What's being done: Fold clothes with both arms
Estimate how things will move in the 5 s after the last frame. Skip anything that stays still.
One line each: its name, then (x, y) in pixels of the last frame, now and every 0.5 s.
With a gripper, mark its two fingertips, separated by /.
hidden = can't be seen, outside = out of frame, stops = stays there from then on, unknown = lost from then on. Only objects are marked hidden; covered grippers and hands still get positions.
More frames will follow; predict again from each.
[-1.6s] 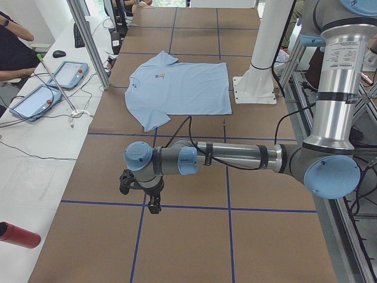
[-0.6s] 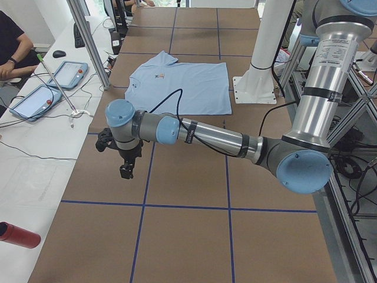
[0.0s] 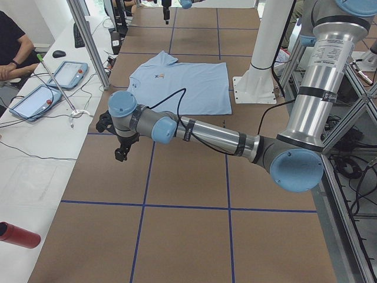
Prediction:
robot's left gripper: (125, 158)/(136, 141) (125, 153)/(134, 136) (126, 152)/(135, 135) (126, 153)/(135, 135) (126, 152)/(135, 135) (126, 152)/(135, 134) (126, 152)/(135, 134) (126, 152)/(135, 134) (125, 150)/(135, 133) (123, 148)/(133, 131) (125, 138)/(132, 122)
robot's right gripper: (168, 25)/(166, 21) (160, 46)/(159, 41) (161, 52)/(160, 47) (164, 55)/(163, 49) (165, 55)/(164, 50) (165, 54)/(165, 54) (163, 53)/(163, 53) (162, 61)/(162, 60) (151, 71)/(151, 71) (149, 75)/(149, 69) (155, 69)/(157, 62)

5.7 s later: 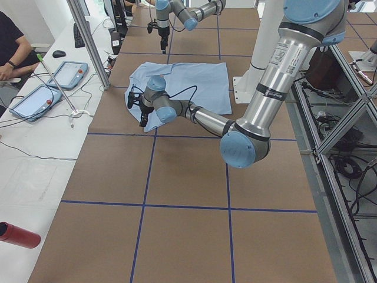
robot's left gripper: (141, 126)/(143, 112) (139, 131)/(140, 118) (144, 132)/(146, 120) (144, 133)/(146, 123) (144, 132)/(145, 126) (144, 127)/(145, 126) (146, 116)/(146, 116) (148, 102)/(148, 102) (140, 95)/(140, 95) (139, 95)/(138, 92) (143, 97)/(144, 86)

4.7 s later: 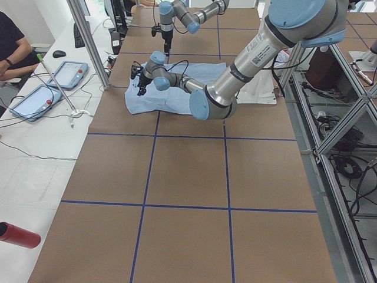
robot's left gripper: (139, 96)/(139, 89) (147, 100)/(148, 89) (161, 101)/(163, 90) (165, 99)/(168, 87) (166, 97)/(169, 86) (166, 96)/(169, 84) (167, 95)/(169, 83) (166, 95)/(169, 83) (176, 105)/(177, 93) (214, 109)/(210, 97) (228, 116)/(223, 105)
robot's right gripper: (168, 57)/(170, 50) (172, 59)/(174, 52) (191, 64)/(193, 58) (215, 65)/(217, 59) (223, 67)/(225, 60) (223, 68)/(224, 61) (223, 68)/(224, 63) (224, 66)/(224, 65) (224, 65)/(224, 64) stops

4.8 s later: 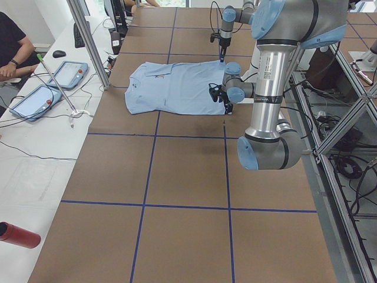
light blue t-shirt: (177, 88) (177, 88) (177, 88) (179, 88) (180, 87) (182, 87) (186, 87) (191, 87) (195, 87) (191, 88) (187, 88)
robot's left gripper: (225, 113)/(220, 103) (232, 117)/(226, 108) (232, 117)/(227, 109) (231, 115)/(228, 111) (230, 110)/(230, 110) (234, 103)/(233, 103) (243, 98)/(243, 97) (256, 93)/(255, 92) (238, 92)/(238, 92) (220, 92)/(220, 91) (203, 93)/(203, 93)
robot's right gripper: (222, 63)/(222, 62) (222, 62)/(222, 62) (222, 62)/(222, 62) (221, 62)/(221, 62) (222, 62)/(222, 62) (226, 56)/(226, 56) (235, 48)/(235, 48) (241, 44)/(241, 44) (228, 45)/(228, 45) (205, 48)/(205, 48) (189, 47)/(189, 47)

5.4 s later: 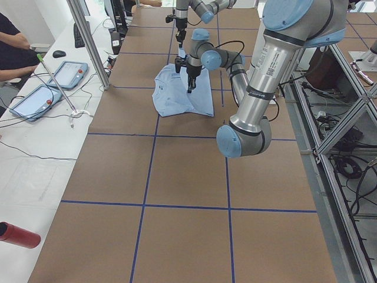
robot's left gripper: (184, 94)/(184, 94) (168, 107)/(168, 107) (165, 107)/(165, 106) (165, 106)/(165, 106) (164, 109)/(164, 102) (165, 106)/(164, 96) (165, 103)/(165, 92) (166, 101)/(165, 90) stops
robot's right gripper: (178, 49)/(179, 49) (170, 54)/(170, 54) (166, 55)/(166, 55) (166, 56)/(166, 56) (164, 58)/(169, 54) (174, 60)/(178, 55) (191, 65)/(194, 59) (196, 66)/(199, 61) (198, 67)/(200, 62) (201, 67)/(201, 67) (208, 65)/(208, 65)

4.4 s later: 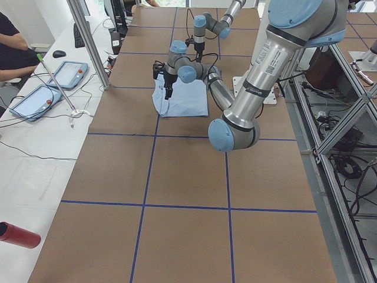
light blue t-shirt: (181, 91) (189, 87) (196, 83) (203, 80) stops
robot's left gripper: (166, 99)/(166, 88) (166, 99)/(166, 88) (166, 99)/(165, 88) (166, 100)/(166, 89) (169, 99)/(168, 88) (191, 101)/(188, 90) (211, 104)/(205, 94) (218, 107)/(211, 98) (217, 109)/(210, 102) (215, 108)/(212, 105) (210, 104)/(209, 104)
robot's right gripper: (200, 67)/(200, 66) (205, 66)/(205, 66) (220, 61)/(220, 61) (235, 60)/(235, 60) (236, 60)/(236, 57) (215, 53)/(217, 50) (203, 48)/(206, 46) stops

